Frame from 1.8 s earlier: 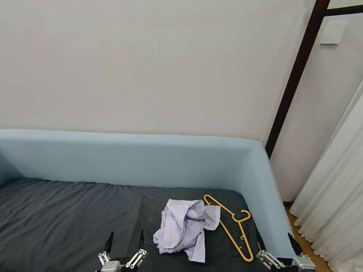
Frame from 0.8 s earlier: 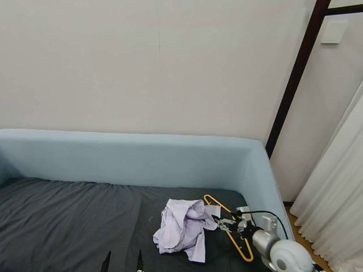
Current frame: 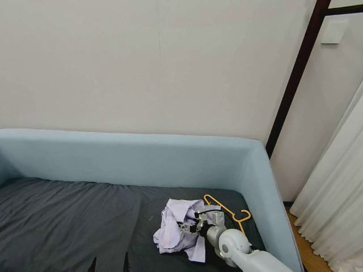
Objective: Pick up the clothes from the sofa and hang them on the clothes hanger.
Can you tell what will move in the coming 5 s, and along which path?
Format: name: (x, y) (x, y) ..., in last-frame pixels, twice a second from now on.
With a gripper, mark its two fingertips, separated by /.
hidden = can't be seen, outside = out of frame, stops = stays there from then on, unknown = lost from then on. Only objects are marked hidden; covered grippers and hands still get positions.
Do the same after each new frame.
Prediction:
lavender shirt: (185, 228) (185, 228) (183, 230) (188, 216) (192, 195) (193, 176) (198, 176) (206, 198) (208, 210) (211, 215) (213, 218)
robot's left gripper: (96, 260)/(125, 254) (98, 262)/(126, 256) (99, 265)/(128, 259) (101, 262)/(130, 257) (102, 260)/(131, 255) (103, 260)/(132, 255) (109, 263)/(137, 259) (111, 263)/(139, 260) (112, 261)/(139, 258) (108, 260)/(135, 256) (103, 256)/(131, 251)
robot's right gripper: (193, 219)/(179, 222) (189, 224)/(183, 225) (183, 212)/(183, 212) (189, 143)/(189, 143) (197, 85)/(197, 85) (195, 39)/(195, 39) (233, 127)/(233, 127) (237, 186)/(237, 186) (236, 222)/(236, 222) (238, 245)/(229, 246) (264, 253)/(241, 256)

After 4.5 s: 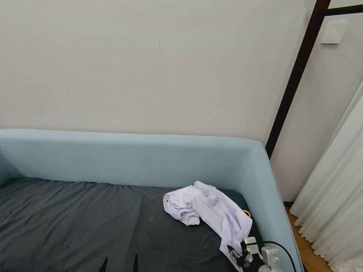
lavender shirt: (211, 215) (213, 218) (214, 221) (214, 221) (214, 221) (214, 221) (214, 221) (214, 221) (214, 221) (214, 221) (210, 224)
robot's left gripper: (108, 260)/(135, 256) (103, 256)/(131, 251) (119, 248)/(144, 243) (128, 221)/(149, 218) (159, 217)/(176, 207) (177, 217)/(190, 204) (171, 216)/(183, 204) (169, 219)/(180, 208) (172, 218)/(178, 213) (176, 220)/(176, 220) (175, 226)/(175, 226)
robot's right gripper: (238, 245)/(229, 246) (264, 253)/(241, 256) (255, 218)/(233, 220) (254, 218)/(233, 219) (256, 215)/(235, 216) (258, 217)/(237, 218) (259, 219)/(238, 220) (259, 219)/(238, 220) (259, 218)/(237, 219) (258, 219)/(237, 219) (257, 214)/(236, 214)

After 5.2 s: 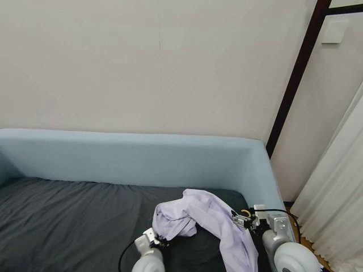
lavender shirt: (208, 226) (200, 230) (200, 231) (200, 231) (200, 231) (200, 231) (199, 229) (195, 218) (193, 218) (192, 225) (192, 227)
robot's left gripper: (160, 238)/(160, 238) (154, 250)/(154, 250) (152, 251)/(152, 251) (153, 253)/(153, 253) (155, 254)/(155, 254) (156, 254)/(156, 254) (155, 253)/(155, 253) (141, 228)/(141, 228) (133, 206)/(133, 206) (137, 217)/(137, 217) (138, 218)/(138, 218)
robot's right gripper: (254, 210)/(233, 210) (235, 202)/(217, 208) (192, 190)/(178, 199) (181, 202)/(168, 213) (182, 204)/(169, 214) (177, 210)/(171, 214) (176, 213)/(176, 213) (182, 184)/(182, 184) (187, 187)/(187, 187) (185, 215)/(184, 215) (186, 220)/(186, 220)

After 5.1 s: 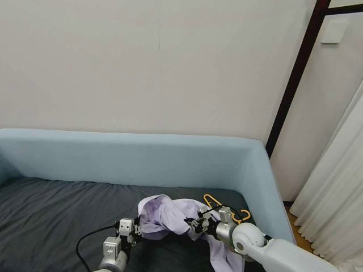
lavender shirt: (192, 227) (194, 202) (195, 176) (196, 162) (195, 171) (189, 211) (185, 232) (184, 237) stops
robot's left gripper: (138, 218)/(138, 218) (126, 178)/(127, 178) (150, 119)/(150, 119) (158, 110)/(158, 110) (135, 110)/(136, 110) (149, 145)/(150, 145) (155, 189)/(155, 189) (149, 199)/(149, 199) (152, 202)/(152, 202) stops
robot's right gripper: (186, 219)/(186, 219) (197, 169)/(197, 169) (216, 128)/(215, 128) (235, 114)/(235, 114) (234, 117)/(234, 117) (227, 149)/(227, 149) (212, 211)/(212, 211) (211, 232)/(207, 234) (218, 225)/(203, 224) (216, 238)/(198, 237) (216, 240)/(203, 239)

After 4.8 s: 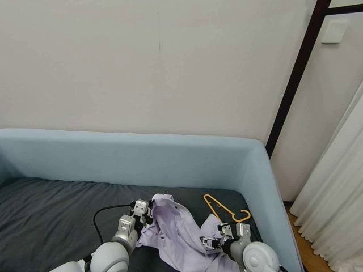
lavender shirt: (185, 239) (185, 239) (184, 234) (179, 213) (174, 192) (175, 206) (177, 225) (176, 231) (178, 230) stops
robot's left gripper: (152, 201)/(152, 201) (152, 201)/(152, 201) (152, 201)/(152, 202) (142, 179)/(142, 179) (124, 138)/(124, 138) (120, 129)/(120, 129) (140, 178)/(140, 178) (139, 191)/(139, 191) (136, 192)/(136, 192) (139, 198)/(139, 198) (142, 200)/(142, 200)
robot's right gripper: (216, 239)/(201, 237) (208, 244)/(201, 243) (205, 240)/(205, 240) (209, 187)/(209, 187) (222, 135)/(222, 135) (224, 126)/(224, 126) (215, 192)/(215, 192) (213, 205)/(213, 205) (209, 189)/(209, 189) (211, 208)/(207, 208) (242, 220)/(228, 220)

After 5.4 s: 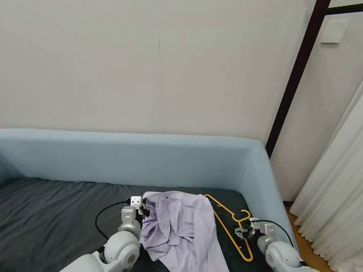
orange clothes hanger: (231, 226) (231, 226) (231, 221) (231, 203) (220, 195) (202, 212) (196, 210) (190, 208) (191, 204) (194, 199) (184, 194)
robot's left gripper: (144, 200)/(144, 200) (144, 199)/(144, 199) (143, 199)/(143, 199) (143, 199)/(143, 199) (141, 192)/(141, 192) (137, 189)/(137, 189) (141, 194)/(141, 194) (154, 196)/(154, 196) (155, 196)/(155, 196) (164, 194)/(164, 194) (170, 184)/(170, 184)
robot's right gripper: (249, 225)/(235, 226) (244, 231)/(240, 231) (242, 232)/(241, 232) (245, 204)/(244, 204) (241, 195)/(240, 195) (225, 221)/(224, 222) (214, 219)/(213, 220) (212, 214)/(211, 215) (213, 207)/(213, 208) (215, 201)/(214, 202) (201, 194)/(201, 195)

